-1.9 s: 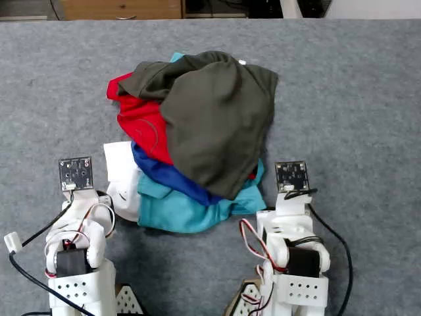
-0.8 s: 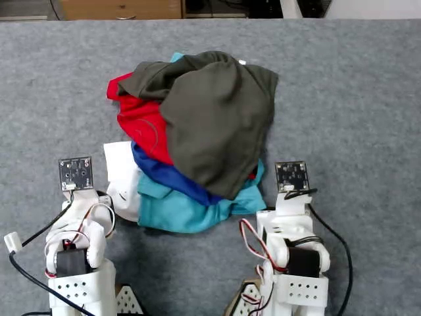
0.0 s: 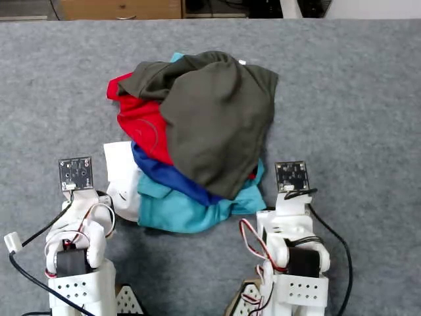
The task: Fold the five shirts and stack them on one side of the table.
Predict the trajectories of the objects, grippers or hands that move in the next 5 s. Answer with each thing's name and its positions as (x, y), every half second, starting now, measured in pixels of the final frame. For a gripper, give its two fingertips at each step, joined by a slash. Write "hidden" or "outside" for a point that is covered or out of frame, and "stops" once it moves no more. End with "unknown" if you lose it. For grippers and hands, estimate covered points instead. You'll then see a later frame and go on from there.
olive green shirt: (210, 118) (210, 118) (210, 118) (210, 118) (210, 118) (210, 118) (210, 118) (210, 118) (210, 118) (210, 117) (215, 109)
left gripper: (93, 194)/(99, 193) (93, 194)/(99, 193) (93, 194)/(99, 193) (93, 194)/(99, 193) (93, 194)/(99, 193) (94, 196)/(100, 196) (63, 176)/(68, 175) (24, 151)/(29, 150) (34, 167)/(40, 166) (50, 191)/(57, 190) (53, 205)/(64, 203)
right gripper: (272, 209)/(277, 209) (272, 209)/(277, 209) (272, 209)/(277, 209) (272, 209)/(277, 209) (272, 209)/(277, 209) (266, 198)/(275, 198) (265, 167)/(283, 164) (261, 130)/(289, 124) (217, 114)/(248, 103) (200, 117)/(218, 109) (215, 103)/(221, 101)

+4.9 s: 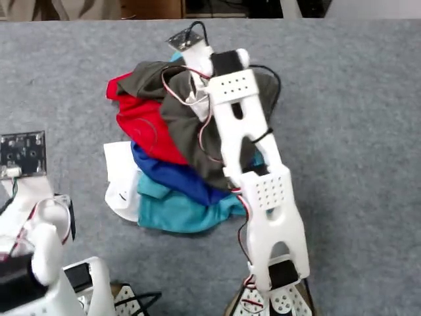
olive green shirt: (210, 113) (234, 93) (326, 95) (322, 142) (323, 143) stops
red shirt: (182, 120) (182, 120) (182, 120) (182, 120) (158, 114) (134, 107) (94, 106) (45, 114) (62, 118) (58, 118) (39, 122)
royal blue shirt: (195, 138) (195, 138) (195, 138) (195, 138) (176, 129) (157, 119) (114, 120) (53, 134) (60, 140) (57, 139) (43, 138)
turquoise shirt: (197, 165) (197, 165) (197, 165) (197, 165) (190, 163) (183, 161) (160, 157) (120, 152) (115, 153) (102, 149) (62, 134)
white shirt: (157, 159) (157, 159) (157, 159) (157, 159) (156, 159) (156, 158) (156, 157) (157, 154) (157, 154) (144, 148) (94, 112)
left gripper: (54, 208)/(61, 207) (47, 191)/(76, 186) (102, 151)/(148, 155) (150, 132)/(191, 134) (130, 113)/(157, 114) (110, 94)/(124, 94) (69, 88)/(75, 87) (37, 105)/(50, 104) (142, 139)/(178, 142) (137, 150)/(153, 153) (62, 100)/(69, 99)
right gripper: (207, 109)/(213, 106) (248, 82)/(253, 79) (345, 84)/(350, 82) (321, 145)/(326, 143) (318, 149)/(324, 147) (316, 153)/(321, 151) (314, 155)/(319, 154) stops

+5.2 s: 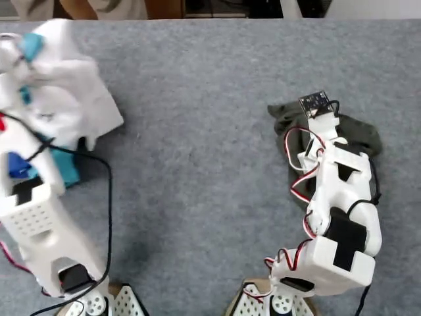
olive green shirt: (324, 146) (324, 146) (319, 147) (264, 139) (203, 133) (239, 147) (247, 136) (248, 137) stops
red shirt: (28, 125) hidden hidden hidden hidden hidden (28, 137) stops
turquoise shirt: (41, 126) (34, 148) (32, 159) stops
white shirt: (67, 91) (53, 110) (52, 119) (56, 121) stops
left gripper: (20, 71)/(26, 68) (6, 110)/(7, 105) (2, 127)/(8, 114) (7, 149)/(20, 135) (25, 172)/(42, 164) (83, 170)/(100, 167) (128, 143)/(147, 138) (137, 136)/(155, 129) (146, 129)/(164, 119) (151, 125)/(168, 112) (152, 122)/(168, 108)
right gripper: (314, 155)/(319, 154) (314, 155)/(319, 154) (300, 157)/(305, 154) (239, 138)/(242, 134) (210, 119)/(213, 115) (273, 151)/(277, 148) (299, 137)/(305, 135) (300, 135)/(308, 133) (300, 132)/(311, 131) stops

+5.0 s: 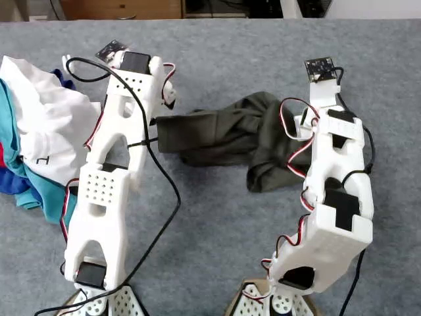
olive green shirt: (249, 138) (248, 138) (247, 137) (215, 133) (135, 132) (128, 138) (128, 141) (123, 140) (118, 140) (118, 137) (136, 136)
left gripper: (152, 122)/(168, 108) (153, 118)/(164, 109) (154, 113)/(160, 109) (111, 66)/(116, 63) (28, 20)/(34, 16) (24, 26)/(30, 22) (34, 31)/(39, 28) (14, 37)/(17, 33) (0, 43)/(0, 40) (1, 46)/(3, 42) (5, 69)/(11, 66)
right gripper: (301, 132)/(312, 130) (301, 132)/(312, 130) (301, 132)/(312, 130) (310, 129)/(329, 126) (291, 115)/(309, 105) (178, 184)/(191, 165) (154, 192)/(171, 172) (157, 196)/(173, 175) (143, 212)/(153, 197) (163, 182)/(167, 177) (216, 127)/(222, 122)

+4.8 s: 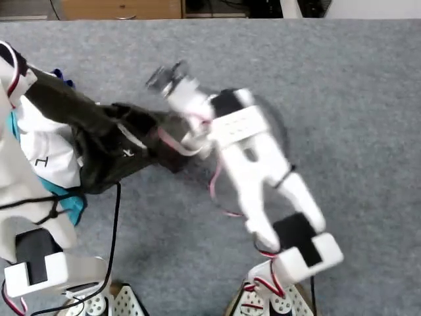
olive green shirt: (118, 133) (162, 140) (198, 182) (194, 174) (193, 169) (194, 169) stops
left gripper: (3, 49)/(8, 45) (9, 99)/(15, 96) (13, 139)/(20, 136) (85, 96)/(91, 92) (109, 92)/(114, 88) (151, 117)/(161, 114) (202, 144)/(217, 143) (253, 172)/(274, 172) (258, 175)/(276, 174) (257, 176)/(274, 175) (257, 175)/(271, 175)
right gripper: (189, 142)/(193, 138) (256, 105)/(264, 99) (324, 101)/(339, 90) (279, 75)/(288, 69) (285, 98)/(292, 97) (298, 109)/(305, 109) (309, 113)/(315, 113) (319, 116)/(325, 117) stops

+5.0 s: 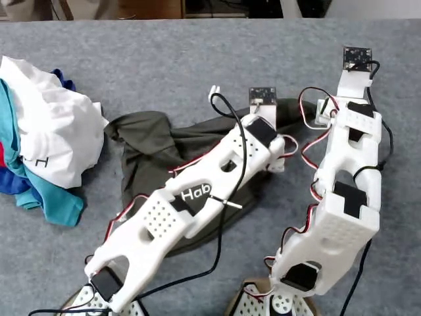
olive green shirt: (197, 169) (197, 168) (198, 167) (200, 149) (204, 119) (207, 101) (205, 132) (202, 162) (201, 186) stops
left gripper: (257, 175)/(271, 175) (260, 177)/(271, 177) (264, 178)/(270, 179) (235, 143)/(240, 143) (184, 83)/(190, 81) (143, 47)/(148, 45) (136, 114)/(141, 113) (130, 180)/(135, 182) (125, 233)/(129, 236) stops
right gripper: (322, 117)/(328, 117) (322, 117)/(328, 117) (322, 117)/(328, 117) (333, 107)/(339, 108) (353, 92)/(359, 93) (364, 87)/(370, 88) (341, 130)/(348, 124) (318, 172)/(327, 160) (290, 208)/(298, 191) (241, 221)/(243, 201) (228, 228)/(228, 215)

